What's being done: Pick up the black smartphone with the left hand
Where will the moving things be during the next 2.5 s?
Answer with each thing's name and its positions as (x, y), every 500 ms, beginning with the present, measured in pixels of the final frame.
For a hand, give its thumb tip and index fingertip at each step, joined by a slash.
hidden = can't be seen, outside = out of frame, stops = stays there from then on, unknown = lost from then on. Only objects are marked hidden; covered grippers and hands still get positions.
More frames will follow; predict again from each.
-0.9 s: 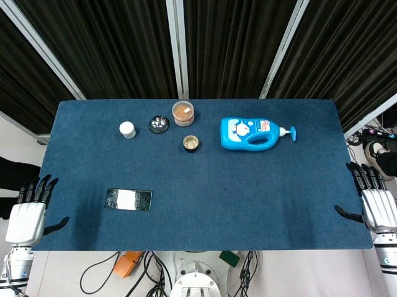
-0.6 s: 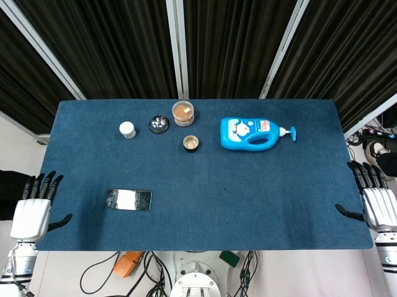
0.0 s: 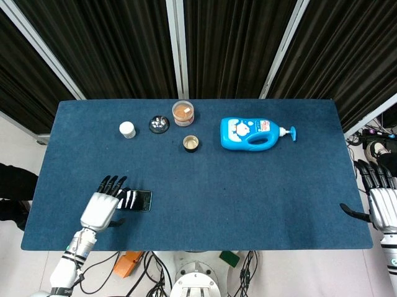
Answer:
black smartphone with teal back: (128, 200) (128, 200) (128, 200) (128, 197) (132, 194) (137, 189)
left robot hand: (125, 220)/(127, 177) (127, 216)/(128, 175) (127, 212)/(127, 176) (125, 208)/(127, 176) (129, 204)/(133, 174) (134, 196)/(141, 173)

